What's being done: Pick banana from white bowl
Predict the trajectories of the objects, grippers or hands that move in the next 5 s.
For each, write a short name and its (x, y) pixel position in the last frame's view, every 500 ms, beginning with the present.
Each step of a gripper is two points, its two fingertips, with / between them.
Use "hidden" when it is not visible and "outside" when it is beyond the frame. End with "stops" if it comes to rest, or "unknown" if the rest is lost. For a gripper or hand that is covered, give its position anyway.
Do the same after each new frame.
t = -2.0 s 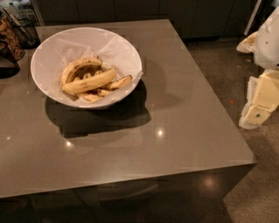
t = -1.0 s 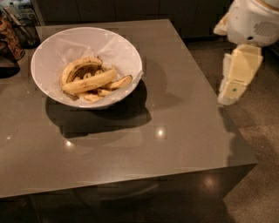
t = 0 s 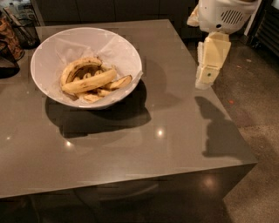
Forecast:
robot gripper: (201, 87)/(190, 23) (182, 78)/(165, 14) (163, 73)/(142, 12) (160, 73)/(140, 13) (147, 75)/(130, 21) (140, 77)/(126, 25) (136, 78)/(123, 28) (133, 78)/(116, 27) (125, 79)/(105, 28) (113, 77)/(96, 35) (107, 77)/(93, 42)

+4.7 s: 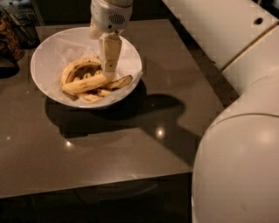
robot gripper: (109, 76)/(93, 37) (106, 77)/(93, 44) (103, 79)/(92, 52) (102, 81)/(92, 59) (101, 83)/(91, 63) (100, 85)/(91, 65) (99, 86)/(90, 67) (97, 87)/(89, 69) (100, 91)/(92, 72) (102, 95)/(95, 74) (102, 95)/(96, 75)

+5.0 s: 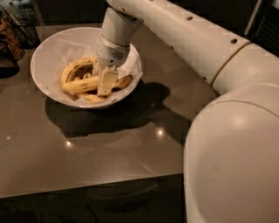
yellow banana: (90, 83) (90, 83) (90, 83) (90, 84) (86, 83) (82, 79) (77, 73) (71, 70) (66, 77) (65, 82) (68, 83)
robot gripper: (102, 95)/(96, 75) (102, 94)/(97, 76) (102, 94)/(97, 77) (101, 93)/(96, 77) (99, 92)/(93, 75) (95, 88)/(90, 71) (92, 81)/(86, 65) (87, 78)/(82, 62) (81, 88)/(77, 70) (79, 96)/(76, 77) (82, 97)/(79, 78)

